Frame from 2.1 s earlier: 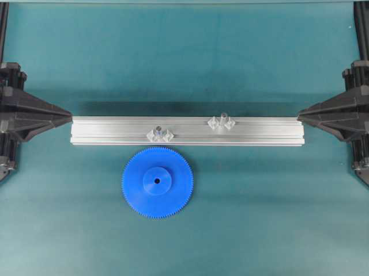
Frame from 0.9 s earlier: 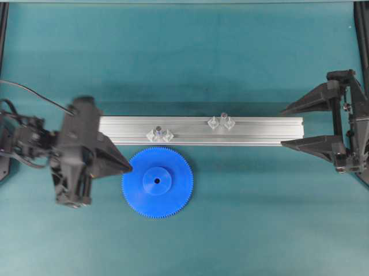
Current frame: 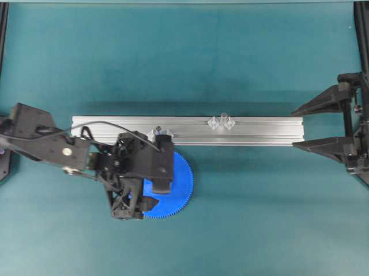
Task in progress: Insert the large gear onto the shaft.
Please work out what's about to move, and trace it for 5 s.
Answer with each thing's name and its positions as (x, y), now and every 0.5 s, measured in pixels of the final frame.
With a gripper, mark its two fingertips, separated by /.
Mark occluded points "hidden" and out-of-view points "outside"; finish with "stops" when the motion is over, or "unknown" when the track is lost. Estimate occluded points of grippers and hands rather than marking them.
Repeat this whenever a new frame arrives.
large blue gear: (157, 182) (157, 182) (157, 182) (158, 182) (158, 182) (158, 182) (160, 182) (161, 182) (172, 175) (195, 157) (217, 136)
robot's left gripper: (162, 166)/(159, 205) (164, 160)/(161, 198) (165, 160)/(162, 197) (165, 163)/(161, 200) (164, 164)/(161, 200) (165, 164)/(161, 200) (165, 168)/(162, 199) (169, 167)/(166, 198) (177, 162)/(170, 195) (204, 131)/(196, 166) (224, 119)/(217, 153)
robot's right gripper: (296, 147)/(294, 111) (299, 148)/(296, 113) (300, 150)/(297, 114) (301, 150)/(299, 114) (301, 150)/(299, 114) (301, 150)/(298, 115) (301, 150)/(298, 115) (302, 150)/(299, 114) (308, 148)/(305, 114) stops

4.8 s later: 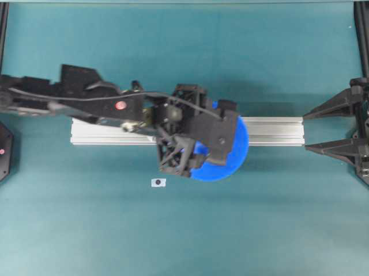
large blue gear: (210, 141) (225, 129) (231, 119) (227, 110) (226, 113) (224, 116) stops
robot's left gripper: (217, 124)/(210, 159) (231, 113)/(224, 148) (242, 98)/(232, 134) (240, 95)/(230, 128) (236, 102)/(226, 133) (234, 101)/(225, 132) (235, 98)/(227, 129) (238, 96)/(230, 130) stops

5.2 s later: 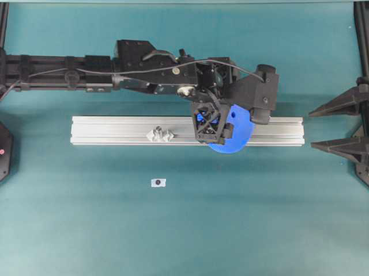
robot's left gripper: (235, 96)/(230, 132) (223, 93)/(218, 129) (223, 94)/(218, 130) (233, 97)/(227, 133) (222, 99)/(216, 135) (222, 98)/(216, 134) (224, 96)/(219, 132) (228, 91)/(222, 127) (221, 95)/(215, 131) (230, 92)/(223, 128) (239, 91)/(233, 123)

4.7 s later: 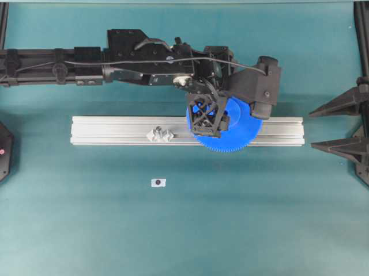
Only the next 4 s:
robot's left gripper: (236, 88)/(229, 125) (238, 94)/(233, 123) (228, 90)/(223, 119) (223, 91)/(218, 120) (232, 89)/(227, 118) (233, 100)/(232, 108) (232, 107)/(232, 110) (230, 115)/(229, 118) (233, 115)/(233, 118)

